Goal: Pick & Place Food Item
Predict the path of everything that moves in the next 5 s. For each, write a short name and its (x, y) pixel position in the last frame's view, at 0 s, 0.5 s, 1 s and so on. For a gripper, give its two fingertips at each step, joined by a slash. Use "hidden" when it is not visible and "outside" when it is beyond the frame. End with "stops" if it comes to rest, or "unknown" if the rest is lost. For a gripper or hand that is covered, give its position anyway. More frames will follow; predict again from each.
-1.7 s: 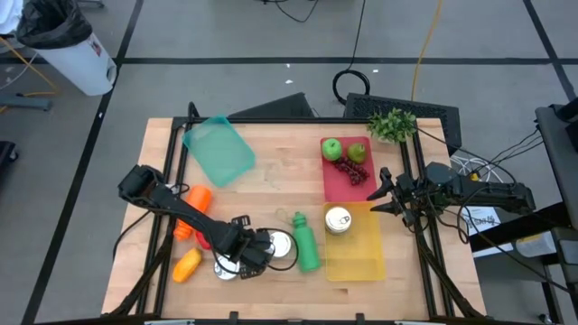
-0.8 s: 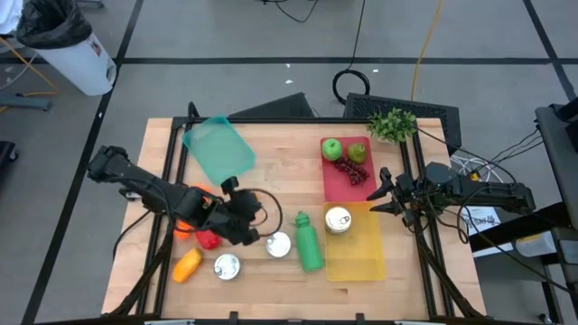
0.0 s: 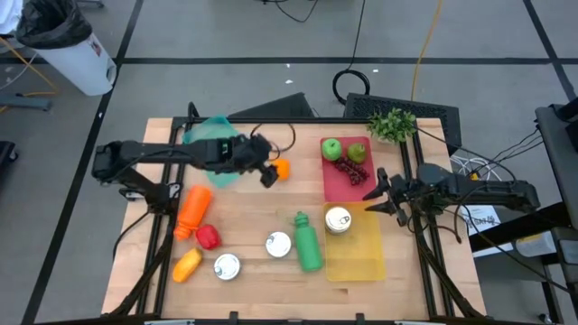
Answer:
orange fruit: (280, 169) (283, 182) (287, 195) (280, 207) (284, 213) (285, 214) (288, 208) hidden hidden (331, 182) (335, 174)
robot's left gripper: (264, 151)/(278, 167) (286, 161)/(295, 178) (299, 183)/(302, 203) (285, 182)/(294, 200) (284, 197)/(288, 217) (279, 204)/(286, 224) (279, 201)/(286, 221) (282, 199)/(286, 213) (304, 189)/(307, 203) (326, 178)/(329, 190) (328, 169)/(332, 180)

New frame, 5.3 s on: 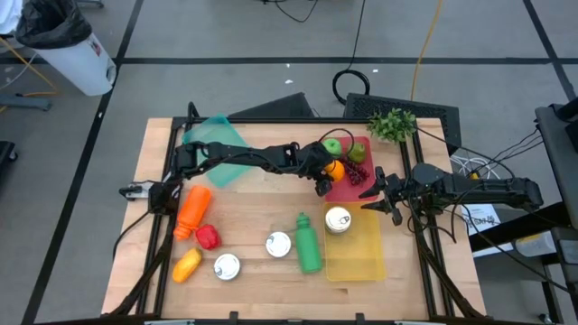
red bell pepper: (208, 237) (208, 237) (208, 237) (208, 237) hidden hidden hidden hidden hidden hidden (247, 214)
robot's left gripper: (326, 168)/(331, 179) (325, 167)/(333, 182) (307, 156)/(316, 174) (260, 183)/(271, 202) (206, 227)/(222, 238) (202, 235)/(221, 234) (196, 242)/(215, 238) (199, 240)/(218, 237) (207, 232)/(220, 232) (232, 214)/(244, 217) (239, 212)/(256, 218)

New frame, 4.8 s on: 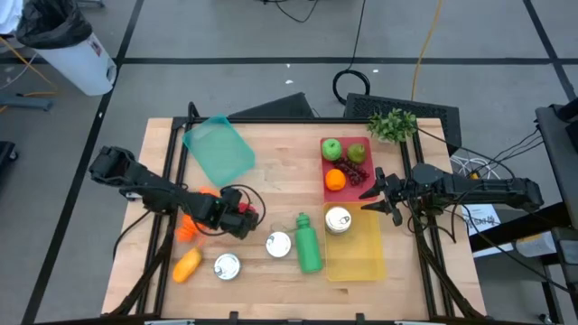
red bell pepper: (244, 213) (251, 215) (251, 211) (261, 206) (279, 199) (296, 193) (302, 191) (302, 193) (302, 195) (307, 193) (326, 184)
robot's left gripper: (236, 210)/(252, 215) (237, 215)/(256, 221) (238, 215)/(254, 223) (253, 198)/(263, 207) (293, 190)/(298, 204) (303, 189)/(307, 203) (303, 189)/(307, 205) (303, 189)/(307, 205) (303, 189)/(308, 206) (301, 184)/(307, 206) (300, 181)/(306, 203)
robot's right gripper: (361, 207)/(358, 199) (361, 207)/(358, 199) (359, 208)/(357, 200) (359, 207)/(356, 200) (347, 196)/(345, 188) (322, 201)/(320, 186) (309, 200)/(308, 188) (309, 197)/(308, 192) (309, 194)/(309, 193) (314, 190)/(314, 189) (333, 183)/(333, 182)

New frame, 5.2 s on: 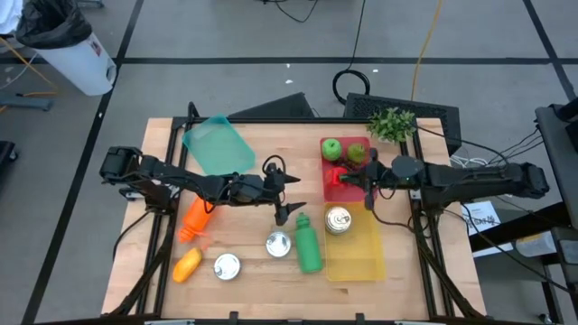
red bell pepper: (337, 178) (351, 182) (359, 185) (362, 188) stops
robot's left gripper: (300, 180)/(306, 203) (300, 181)/(306, 203) (300, 181)/(306, 203) (300, 181)/(306, 203) (300, 181)/(306, 203) (300, 181)/(306, 202) (297, 184)/(302, 205) (241, 198)/(252, 213) (194, 239)/(210, 252) (175, 259)/(193, 272) (185, 269)/(202, 282)
robot's right gripper: (342, 178)/(342, 177) (358, 179)/(358, 179) (363, 185)/(363, 184) (367, 185)/(367, 185) (367, 187)/(369, 185) (360, 183)/(362, 180) (348, 181)/(349, 176) (350, 197)/(349, 192) stops

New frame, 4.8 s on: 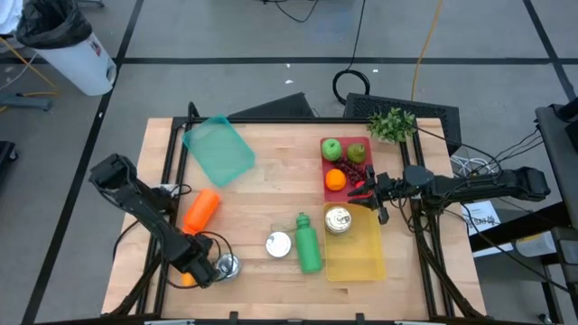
yellow papaya: (192, 270) (196, 273) (210, 260) (248, 232) (289, 196) (299, 188) (302, 188) (302, 188) (303, 187) (322, 183) (338, 184)
robot's left gripper: (180, 263)/(198, 275) (179, 276)/(190, 286) (189, 278)/(198, 283) (251, 241)/(257, 247) (295, 199)/(298, 209) (307, 192)/(309, 203) (307, 192)/(308, 203) (307, 192)/(308, 203) (306, 190)/(308, 205) (299, 184)/(301, 204) (299, 183)/(302, 204)
robot's right gripper: (348, 200)/(346, 195) (348, 200)/(347, 195) (348, 199)/(347, 194) (348, 199)/(347, 194) (348, 194)/(347, 189) (343, 192)/(340, 177) (313, 191)/(313, 173) (296, 198)/(295, 180) (296, 195)/(295, 184) (313, 189)/(312, 177) (333, 190)/(335, 179)

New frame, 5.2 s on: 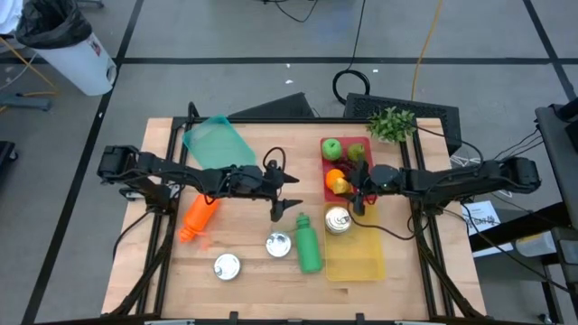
orange bottle: (199, 215) (199, 215) (199, 215) (199, 215) (199, 215) (201, 215) (205, 220) (210, 222) (234, 207) (224, 162) (213, 144)
robot's left gripper: (299, 182)/(302, 202) (300, 182)/(303, 201) (300, 182)/(303, 201) (299, 183)/(303, 200) (232, 194)/(246, 203) (190, 206)/(207, 210) (195, 213)/(214, 219) (205, 219)/(220, 224) (237, 203)/(247, 210) (237, 150)/(250, 153) (202, 143)/(216, 138)
robot's right gripper: (335, 193)/(337, 182) (337, 196)/(339, 182) (338, 193)/(340, 175) (358, 215)/(347, 198) (355, 217)/(346, 201) stops

